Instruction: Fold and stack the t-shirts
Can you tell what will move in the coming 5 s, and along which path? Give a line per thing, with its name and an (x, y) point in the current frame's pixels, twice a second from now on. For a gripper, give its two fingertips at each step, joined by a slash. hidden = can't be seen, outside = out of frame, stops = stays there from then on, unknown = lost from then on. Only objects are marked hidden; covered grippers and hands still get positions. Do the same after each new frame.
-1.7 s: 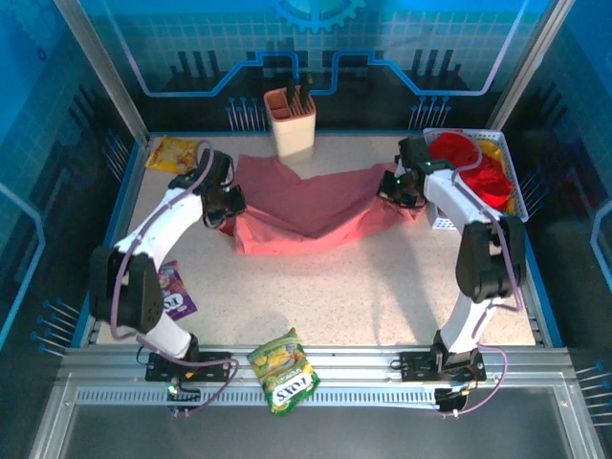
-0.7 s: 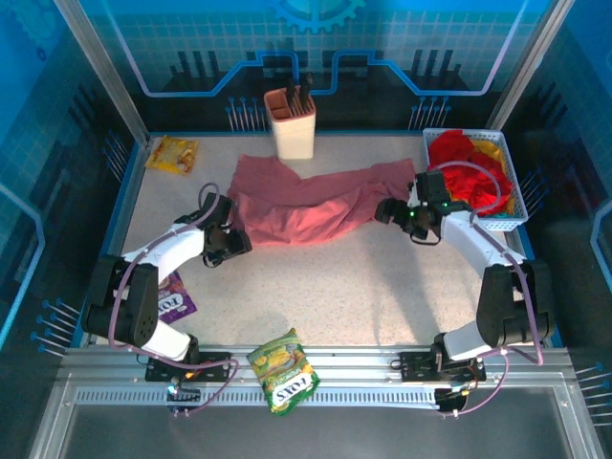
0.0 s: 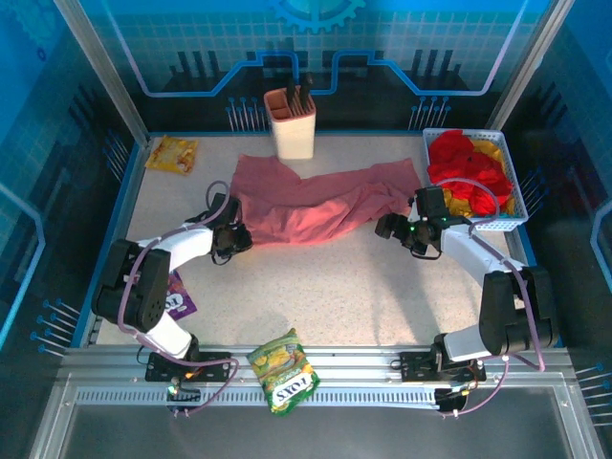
robot's left gripper: (242, 246)/(246, 244) (246, 218)/(247, 218) (250, 177)/(251, 176) (242, 172)/(257, 168) (239, 211)/(251, 207) (244, 207)/(253, 203) (248, 209)/(252, 207) (248, 206)/(249, 206) (248, 200)/(249, 200) (248, 179)/(248, 179) (249, 201)/(250, 201)
robot's right gripper: (380, 230)/(403, 241) (380, 232)/(403, 243) (382, 235)/(404, 246) (380, 240)/(402, 251) (371, 239)/(392, 249) (369, 237)/(391, 247) (369, 237)/(391, 247) (379, 233)/(402, 243) (383, 230)/(407, 241) (382, 231)/(405, 242) (390, 227)/(411, 238)

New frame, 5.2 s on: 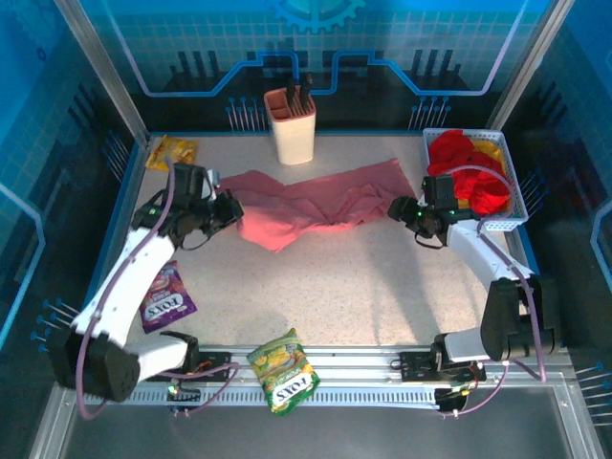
pink t-shirt: (308, 205) (303, 209) (302, 211) (303, 213) (309, 224) (311, 232) (312, 239) (313, 250) (315, 261) stops
robot's left gripper: (241, 213)/(242, 212) (235, 242)/(236, 242) (236, 242)/(236, 242) (232, 246)/(233, 246) (224, 255)/(224, 255) (216, 269)/(216, 268) (212, 294)/(213, 293) (207, 311)/(208, 311) (203, 325)/(219, 310) (230, 237)/(244, 227) (248, 211)/(261, 204)
robot's right gripper: (394, 211)/(411, 222) (381, 219)/(388, 226) (377, 215)/(381, 218) (398, 213)/(398, 213) (430, 240)/(430, 240) (433, 251)/(433, 251) (435, 268)/(435, 268) (429, 271)/(434, 269) (413, 274)/(434, 267) (384, 237)/(407, 236) (366, 217)/(389, 221)

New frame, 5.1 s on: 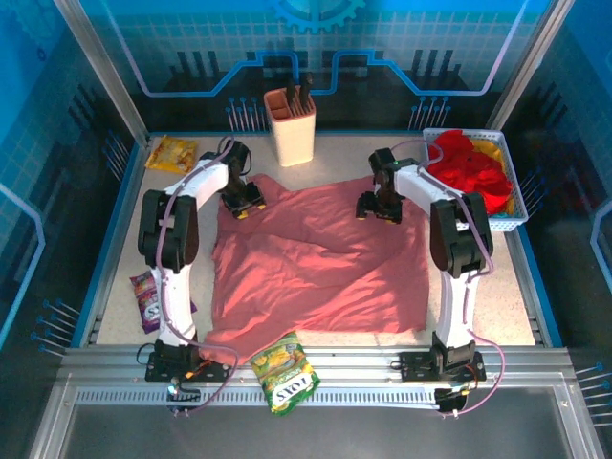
pink t-shirt: (315, 261) (314, 256) (313, 251) (312, 245) (312, 245) (312, 245) (312, 245) (308, 239) stops
robot's left gripper: (247, 215)/(260, 209) (245, 209)/(258, 204) (241, 187)/(252, 182) (240, 173)/(254, 166) (242, 192)/(258, 185) (237, 206)/(252, 200) (238, 206)/(251, 201) (241, 188)/(253, 182) (231, 175)/(246, 168) (218, 231)/(236, 223) (218, 297)/(235, 288)
robot's right gripper: (363, 218)/(386, 222) (356, 207)/(378, 212) (353, 190)/(373, 196) (351, 185)/(374, 193) (358, 185)/(388, 193) (372, 227)/(405, 234) (379, 235)/(413, 242) (383, 237)/(418, 244) (392, 250)/(426, 260) (404, 264)/(434, 281) (402, 266)/(431, 284)

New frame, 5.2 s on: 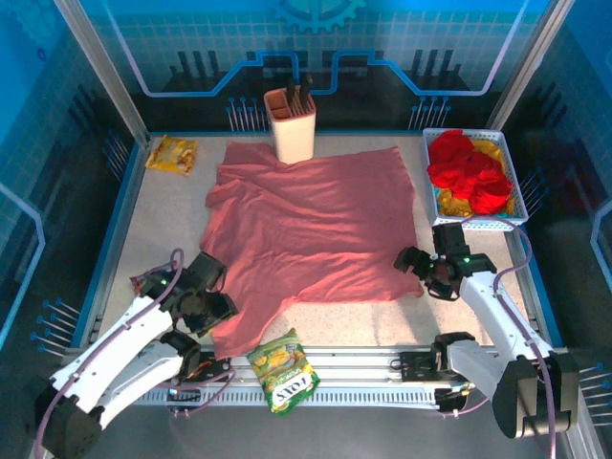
robot's left gripper: (214, 326)/(231, 315) (212, 341)/(228, 332) (219, 350)/(232, 343) (225, 343)/(225, 343) (224, 299)/(224, 299) (228, 288)/(228, 288) (228, 280)/(229, 279) (233, 276)/(234, 275) stops
robot's right gripper: (401, 265)/(430, 283) (402, 266)/(431, 284) (402, 266)/(432, 284) (404, 271)/(432, 290) (401, 280)/(422, 298) (402, 274)/(402, 274) (366, 259)/(398, 261) (380, 269)/(395, 274) (374, 266)/(385, 271) (378, 262)/(383, 264) (380, 262)/(383, 263)

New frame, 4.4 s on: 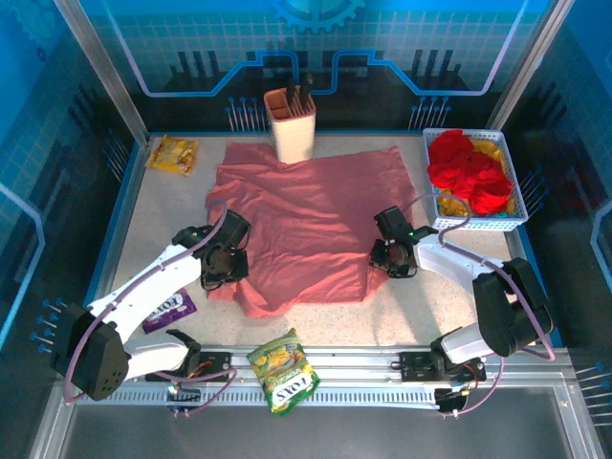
pink t-shirt: (305, 230) (305, 230) (305, 230) (305, 230) (305, 230) (305, 230) (305, 230) (305, 230) (305, 230) (306, 216) (308, 198)
robot's left gripper: (234, 275)/(235, 275) (234, 277)/(235, 277) (234, 277)/(234, 277) (234, 277)/(235, 277) (234, 277)/(234, 277) (234, 277)/(234, 277) (233, 277)/(234, 277) (233, 277)/(234, 277) (234, 277)/(235, 277) (233, 264)/(233, 264) (209, 180)/(210, 180)
robot's right gripper: (376, 263)/(383, 265) (381, 263)/(382, 263) (376, 254)/(394, 258) (373, 258)/(387, 257) (375, 261)/(387, 260) (375, 263)/(387, 262) (374, 268)/(387, 266) (378, 266)/(386, 265) (380, 265)/(385, 264) (392, 249)/(392, 249) (428, 190)/(428, 190)

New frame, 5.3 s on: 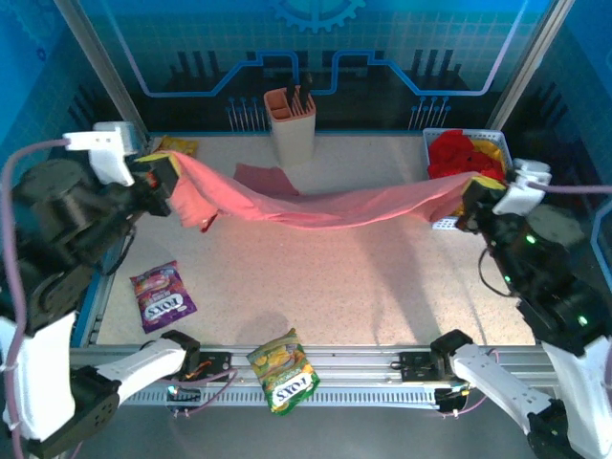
pink t-shirt: (316, 201) (304, 248) (307, 279) (311, 281) (309, 270) (306, 259) stops
robot's left gripper: (172, 157)/(173, 157) (90, 154)/(90, 155) (184, 93)/(185, 94) (210, 137)/(211, 137) (218, 142)/(219, 141) (203, 168)/(204, 167) (211, 198)/(212, 198) (208, 212)/(208, 211) (205, 227)/(206, 226) (218, 232)/(232, 227) (243, 249)/(254, 250)
robot's right gripper: (473, 177)/(473, 177) (547, 185)/(547, 185) (479, 154)/(479, 154) (416, 182)/(416, 182) (408, 177)/(408, 177) (413, 195)/(413, 195) (415, 212)/(415, 212) (417, 226)/(417, 226) (415, 237)/(417, 237) (395, 230)/(420, 233) (387, 230)/(412, 232)

